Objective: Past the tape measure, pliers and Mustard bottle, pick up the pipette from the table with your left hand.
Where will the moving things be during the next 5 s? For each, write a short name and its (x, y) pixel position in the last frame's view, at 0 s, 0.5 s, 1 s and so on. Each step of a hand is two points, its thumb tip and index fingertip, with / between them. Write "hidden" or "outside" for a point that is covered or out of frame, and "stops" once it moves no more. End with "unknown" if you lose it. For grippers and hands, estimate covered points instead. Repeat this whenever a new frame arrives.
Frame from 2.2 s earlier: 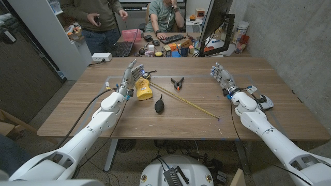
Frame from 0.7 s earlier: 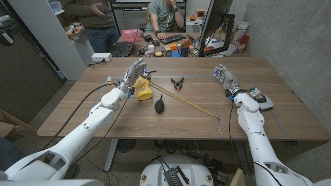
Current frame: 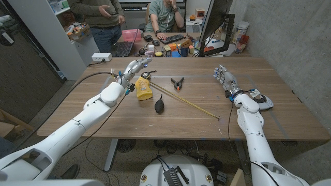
left robot hand: (150, 60)/(151, 58) (156, 65)/(156, 60) (161, 69)/(161, 62) (166, 74)/(168, 65) (168, 80)/(173, 70) (163, 89)/(172, 76) (154, 92)/(166, 79) (149, 94)/(163, 81) (146, 96)/(163, 83) (149, 100)/(167, 88) (150, 103)/(168, 92)
right robot hand: (220, 65)/(216, 69) (220, 65)/(216, 69) (220, 65)/(216, 70) (220, 65)/(216, 69) (218, 66)/(215, 70) (217, 66)/(214, 70) (217, 67)/(215, 71) (217, 68)/(215, 72) (219, 68)/(217, 73) (222, 69)/(220, 74) (225, 70)/(222, 75)

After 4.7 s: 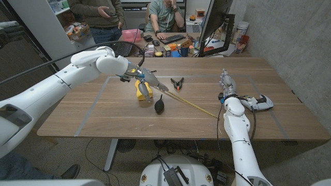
left robot hand: (150, 101)/(168, 90) (149, 104)/(168, 93) (147, 106)/(167, 96) (148, 107)/(167, 96) (150, 107)/(169, 95) (152, 107)/(170, 96) (152, 110)/(170, 99) (151, 112)/(167, 105) (153, 109)/(162, 106) (154, 108)/(162, 105) (156, 105)/(163, 101)
right robot hand: (224, 69)/(221, 74) (225, 70)/(222, 76) (226, 72)/(223, 77) (225, 72)/(223, 78) (225, 72)/(222, 78) (226, 72)/(223, 78) (227, 72)/(224, 78) (228, 74)/(225, 79) stops

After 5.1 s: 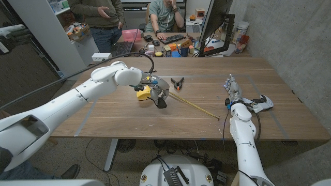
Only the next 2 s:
black rubber bulb pipette: (160, 103) (161, 97) (161, 90) (162, 84) (162, 77)
left robot hand: (157, 104)/(163, 100) (158, 98)/(165, 94) (158, 92)/(165, 87) (158, 85)/(166, 81) (159, 79)/(166, 74)
right robot hand: (231, 74)/(227, 80) (231, 71)/(228, 77) (231, 68)/(228, 74) (230, 64)/(228, 70) (230, 60)/(228, 67)

